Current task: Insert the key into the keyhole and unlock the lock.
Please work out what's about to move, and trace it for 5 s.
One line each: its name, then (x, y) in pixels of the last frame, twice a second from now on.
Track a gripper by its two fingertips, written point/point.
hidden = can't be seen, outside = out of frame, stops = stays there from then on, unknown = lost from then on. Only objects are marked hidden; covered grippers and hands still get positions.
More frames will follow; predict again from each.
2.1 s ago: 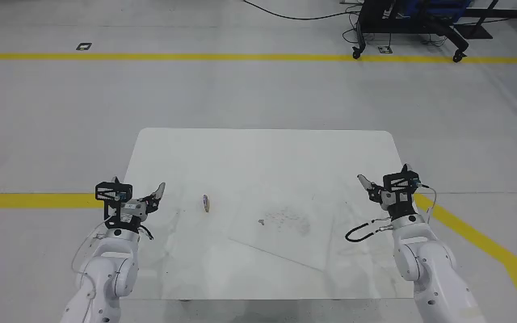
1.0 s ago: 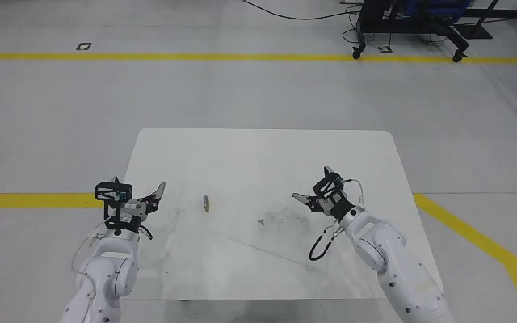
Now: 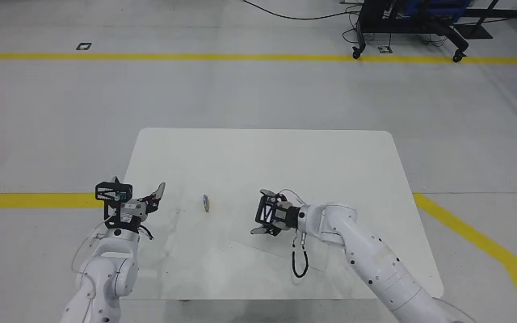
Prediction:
small silver key: hidden hidden hidden hidden hidden (262, 216) (263, 217) (263, 217) (266, 208) (268, 201) (270, 202)
robot's left gripper: (117, 180)/(169, 186) (117, 180)/(169, 186) (117, 180)/(169, 186) (117, 180)/(169, 186) (117, 180)/(169, 186) (117, 180)/(169, 186) (159, 166)/(210, 191) (225, 158)/(258, 195) (215, 163)/(248, 196) (204, 169)/(241, 201) (197, 163)/(238, 194)
robot's right gripper: (252, 235)/(264, 190) (258, 242)/(265, 197) (257, 230)/(259, 214) (259, 222)/(259, 221) (258, 220)/(258, 220) (262, 216)/(262, 216) (262, 216)/(262, 216) (262, 216)/(262, 216) (262, 216)/(262, 216) (270, 201)/(270, 201) (270, 203)/(270, 202)

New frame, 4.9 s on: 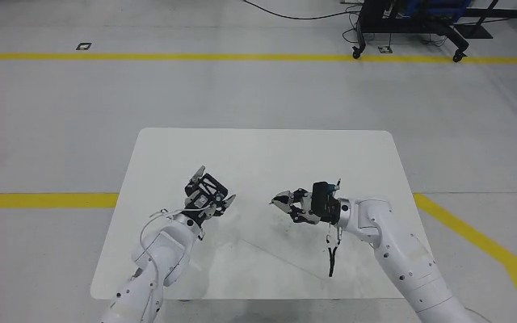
small silver key: (271, 203) (263, 199) (256, 192) (253, 191) (252, 192) (250, 192) (249, 192) (249, 191) (249, 191) (254, 197) (263, 221)
robot's left gripper: (200, 168)/(237, 200) (211, 176)/(231, 197) (233, 178)/(222, 192) (243, 188)/(239, 205) (244, 193)/(242, 201) (245, 197)/(244, 198) (246, 198)/(246, 198) (245, 197)/(245, 197) (245, 197)/(245, 197) (250, 203)/(250, 204) (263, 231)/(263, 232)
robot's right gripper: (271, 201)/(271, 201) (265, 195)/(265, 195) (258, 186)/(258, 186) (252, 186)/(252, 186) (250, 188)/(250, 187) (250, 188)/(250, 187) (250, 188)/(250, 187) (256, 196)/(251, 183) (259, 199)/(253, 183) (280, 230)/(278, 206) (278, 248)/(277, 224)

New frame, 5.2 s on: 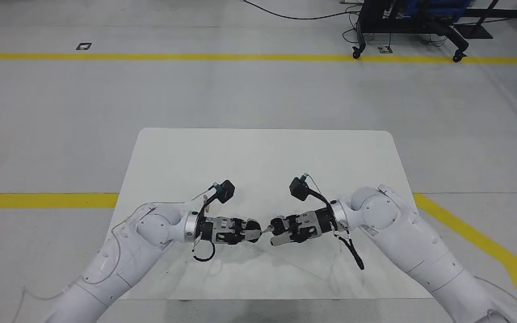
small silver key: (267, 230) (266, 233) (266, 235) (266, 233) (274, 219) (292, 196) stops
robot's left gripper: (262, 235)/(262, 235) (261, 238)/(261, 238) (260, 239)/(260, 239) (262, 231)/(259, 252) (259, 227)/(254, 257) (244, 196)/(248, 230) (169, 203)/(208, 229) (184, 198)/(220, 221) (204, 196)/(221, 207) (209, 199)/(210, 199) (205, 200)/(206, 201)
robot's right gripper: (272, 245)/(272, 229) (267, 243)/(268, 231) (266, 235)/(266, 235) (266, 235)/(266, 235) (281, 209)/(281, 209) (295, 195)/(295, 195) stops

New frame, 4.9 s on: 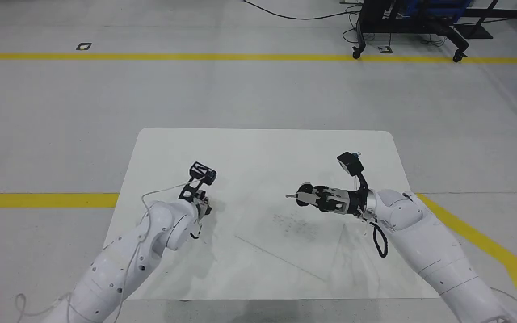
small silver key: (292, 196) (292, 196) (292, 196) (288, 195) (255, 203) (233, 207) (226, 202) (220, 198) (227, 187) (233, 176) (240, 175)
brass padlock: (206, 203) (212, 205) (217, 208) (219, 198) (220, 190) (218, 189) (219, 190) (220, 190) (222, 185) (221, 187) (233, 212)
robot's left gripper: (206, 200)/(207, 200) (213, 199)/(214, 199) (215, 201)/(215, 202) (217, 194)/(217, 194) (214, 178)/(213, 178) (206, 177)/(205, 176) (220, 181)/(219, 180) (221, 184)/(220, 183) (224, 187)/(223, 186) (228, 191)/(228, 191) (240, 220)/(240, 220)
robot's right gripper: (295, 195)/(295, 195) (295, 195)/(295, 195) (295, 195)/(295, 195) (294, 195)/(294, 195) (259, 198)/(259, 198) (225, 212)/(225, 212) (213, 224)/(213, 223) (214, 203)/(214, 203) (227, 186)/(227, 186) (234, 175)/(234, 175) (243, 175)/(243, 175)

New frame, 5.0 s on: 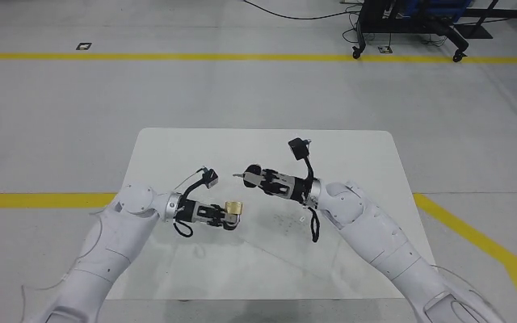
small silver key: (240, 175) (244, 178) (248, 180) (246, 187) (235, 200) (235, 204) (236, 201) (236, 199) (242, 192) (255, 188) (260, 191)
brass padlock: (233, 212) (236, 215) (238, 219) (240, 219) (242, 223) (241, 225) (237, 218) (230, 207) (232, 200) (238, 181) (240, 178)
robot's left gripper: (240, 220)/(240, 220) (244, 230)/(244, 230) (240, 226)/(240, 226) (240, 223)/(240, 224) (242, 228)/(242, 228) (241, 222)/(241, 222) (239, 210)/(239, 210) (234, 195)/(234, 195) (237, 188)/(237, 188) (244, 172)/(244, 172) (244, 172)/(244, 172)
robot's right gripper: (243, 175)/(243, 175) (245, 180)/(245, 179) (252, 179)/(252, 179) (248, 186)/(248, 185) (238, 199)/(238, 199) (239, 201)/(239, 201) (238, 199)/(238, 199) (240, 194)/(240, 194) (242, 188)/(242, 188) (261, 188)/(261, 188) (261, 191)/(261, 191)

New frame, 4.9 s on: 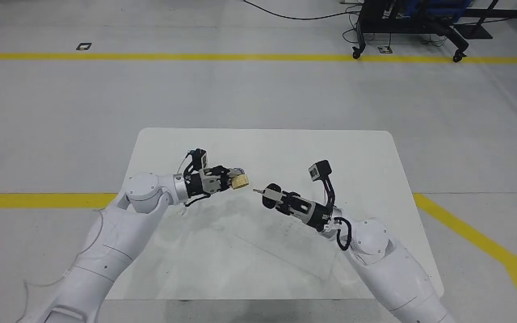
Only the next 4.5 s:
small silver key: (259, 191) (264, 192) (266, 191) (267, 189) (267, 180) (266, 178) (264, 181) (264, 180) (265, 179) (267, 177)
brass padlock: (239, 179) (245, 171) (250, 168) (254, 167) (256, 168) (256, 167) (254, 167) (256, 169) (258, 171) (260, 171)
robot's left gripper: (244, 172)/(244, 172) (251, 163)/(251, 163) (251, 161)/(251, 160) (256, 158)/(256, 158) (258, 160)/(258, 160) (257, 159)/(257, 159) (257, 160)/(257, 160) (259, 162)/(259, 162) stops
robot's right gripper: (262, 191)/(262, 191) (260, 189)/(260, 189) (268, 191)/(268, 191) (271, 190)/(271, 190) (268, 181)/(268, 181) (266, 178)/(266, 178) (266, 180)/(266, 180) (265, 179)/(265, 179) (267, 177)/(267, 177) (268, 175)/(268, 175)

